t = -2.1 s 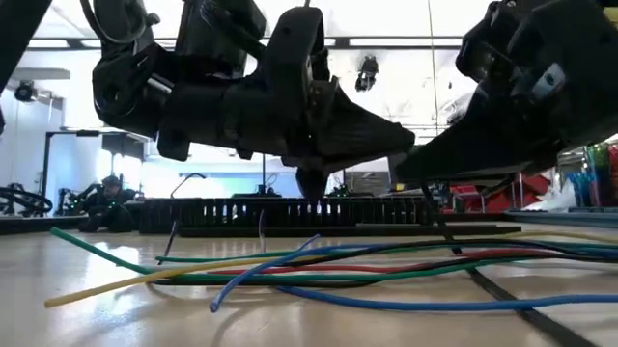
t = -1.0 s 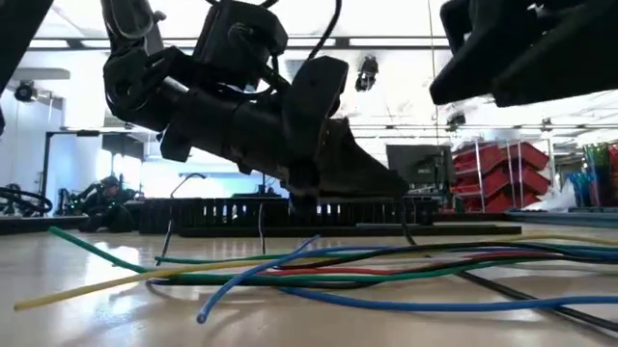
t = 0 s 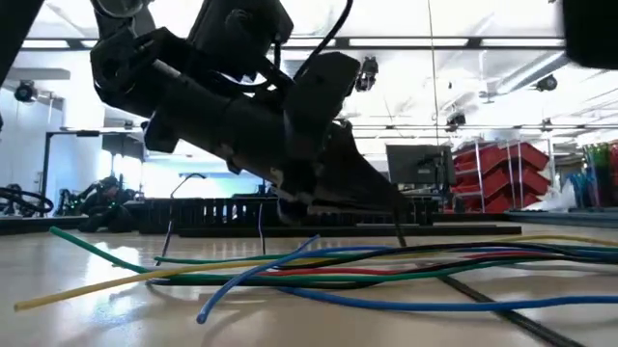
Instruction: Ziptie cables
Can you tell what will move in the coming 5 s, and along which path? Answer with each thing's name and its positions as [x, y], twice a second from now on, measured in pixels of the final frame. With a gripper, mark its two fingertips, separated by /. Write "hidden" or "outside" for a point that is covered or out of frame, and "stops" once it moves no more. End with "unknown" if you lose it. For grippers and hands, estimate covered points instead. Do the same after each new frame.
black zip tie: [465, 285] [474, 287] [475, 289] [476, 290] [477, 291] [475, 289] [468, 287] [471, 276] [481, 259] [491, 242] [497, 228]
bundle of coloured cables: [362, 268] [362, 268] [362, 268] [362, 268] [362, 268] [362, 268] [362, 268] [361, 267] [356, 265] [351, 262] [346, 263]
left gripper: [408, 204]/[404, 211] [405, 212]/[401, 220] [398, 219]/[394, 227] [396, 220]/[392, 228] [396, 221]/[392, 228] [396, 220]/[392, 228] [400, 212]/[396, 221] [415, 183]/[411, 191] [431, 148]/[426, 158] [447, 113]/[442, 124] [458, 89]/[452, 101]

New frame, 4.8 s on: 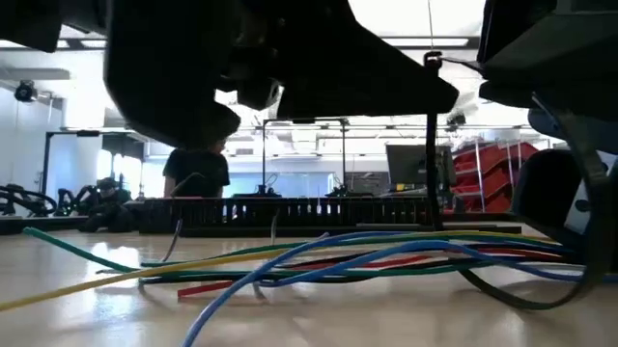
black zip tie: [497, 231] [497, 223] [486, 215] [472, 207] [460, 201] [451, 197] [449, 189] [447, 184] [441, 187] [433, 192] [441, 191]
bundle of coloured cables: [348, 260] [344, 267] [343, 270] [343, 270] [343, 271] [343, 270] [343, 268] [343, 267] [343, 270] stops
left gripper: [457, 93]/[451, 104] [459, 85]/[453, 97] [447, 85]/[442, 98] [432, 89]/[426, 100] [421, 90]/[415, 102] [416, 88]/[411, 100] [421, 79]/[415, 90] [424, 74]/[418, 86] [425, 86]/[419, 97] [424, 109]/[418, 120] [426, 121]/[420, 134]
right gripper: [482, 69]/[480, 91] [466, 73]/[463, 93] [453, 76]/[451, 95] [442, 79]/[439, 96] [431, 78]/[429, 95] [423, 70]/[421, 88] [420, 73]/[419, 90] [416, 73]/[415, 90] [405, 66]/[407, 81] [391, 74]/[396, 87] [392, 74]/[393, 92]

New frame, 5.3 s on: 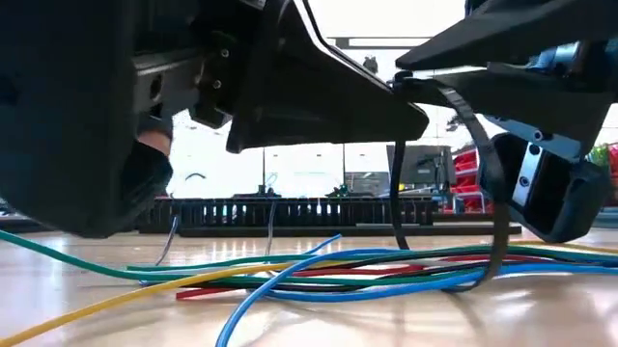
left gripper: [428, 120]/[422, 133] [429, 117]/[423, 130] [431, 114]/[425, 127] [431, 115]/[425, 128] [431, 117]/[425, 130] [431, 120]/[425, 133] [429, 126]/[423, 139] [428, 131]/[422, 144] [427, 131]/[421, 144] [428, 133]/[422, 146] [430, 136]/[424, 149]
right gripper: [396, 63]/[396, 88] [382, 61]/[401, 87] [368, 60]/[406, 87] [368, 65]/[376, 77] [365, 61]/[373, 72] [378, 58]/[386, 72] [398, 67]/[409, 103] [381, 85]/[396, 106] [376, 85]/[382, 96] [367, 81]/[374, 91] [362, 75]/[370, 85]

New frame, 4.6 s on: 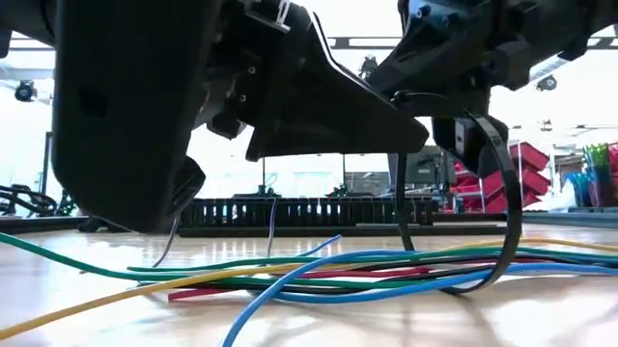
black zip tie: [452, 191] [444, 195] [435, 200] [433, 202] [425, 191] [412, 171] [399, 162] [388, 169] [380, 176] [382, 182] [384, 187]
bundle of coloured cables: [341, 274] [341, 274] [341, 274] [341, 274] [343, 265] [346, 249] [348, 241] [349, 242] stops
left gripper: [429, 133]/[423, 146] [431, 137]/[425, 149] [422, 150]/[416, 162] [419, 157]/[413, 167] [419, 159]/[413, 170] [423, 160]/[417, 170] [421, 167]/[415, 178] [411, 186]/[404, 197] [403, 200]/[396, 212] stops
right gripper: [366, 80]/[373, 91] [361, 74]/[369, 84] [417, 50]/[425, 92] [380, 92]/[392, 116] [362, 106]/[374, 120] [358, 101]/[366, 112] [357, 85]/[364, 98] [363, 54]/[372, 74] [380, 30]/[388, 60] [443, 29]/[440, 80] [506, 29]/[493, 100]

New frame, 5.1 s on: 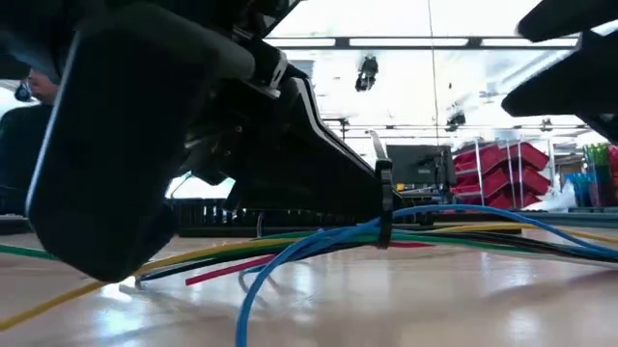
black zip tie: [384, 188] [384, 188] [384, 190] [382, 193] [381, 196] [370, 207] [362, 212] [360, 206] [356, 180] [353, 159] [353, 158]
bundle of coloured cables: [353, 242] [353, 242] [353, 243] [353, 246] [353, 249] [353, 253] [353, 262] [352, 264] [350, 261] [352, 251] [353, 250]
left gripper: [405, 200]/[398, 212] [405, 200]/[398, 212] [403, 202]/[397, 213] [402, 205]/[395, 216] [400, 208]/[393, 218] [380, 216]/[372, 229] [374, 225]/[366, 238] [369, 225]/[362, 238] [328, 165]/[321, 186] [305, 110]/[301, 129] [286, 60]/[290, 88]
right gripper: [519, 29]/[503, 104] [507, 11]/[491, 88] [471, 36]/[467, 103] [418, 89]/[435, 139] [366, 142]/[404, 175] [356, 182]/[386, 198] [361, 202]/[378, 210] [359, 207]/[375, 214] [363, 193]/[383, 203] [356, 174]/[377, 184] [356, 174]/[376, 184]

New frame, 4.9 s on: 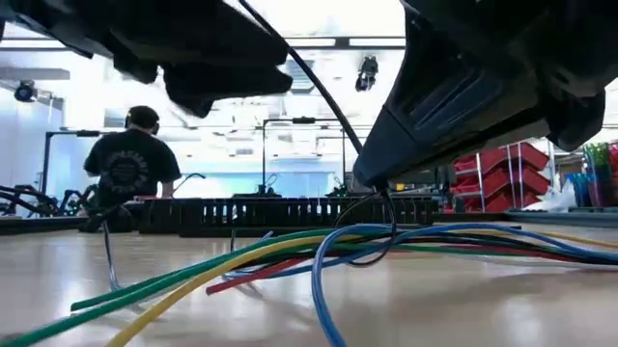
black zip tie: [353, 159] [353, 156] [353, 156] [353, 156] [353, 156] [354, 157] [355, 158] [362, 158] [386, 147] [396, 147] [402, 154]
bundle of coloured cables: [352, 251] [354, 248] [354, 248] [354, 248] [354, 247] [355, 248] [355, 249] [358, 247] [369, 241] [370, 244] [373, 251]
left gripper: [287, 53]/[291, 83] [283, 86]/[286, 110] [286, 77]/[286, 115] [238, 7]/[249, 89] [328, 64]/[312, 123] [348, 88]/[336, 129] [367, 113]/[359, 135] [381, 120]/[376, 131] [400, 85]/[393, 101] [412, 64]/[404, 84] [425, 73]/[417, 94]
right gripper: [356, 174]/[377, 185] [355, 171]/[376, 181] [356, 171]/[377, 181] [356, 171]/[377, 181] [355, 170]/[376, 180] [354, 171]/[375, 181] [353, 172]/[373, 182] [381, 132]/[396, 150] [436, 114]/[448, 126] [414, 131]/[424, 149] [378, 149]/[425, 164]

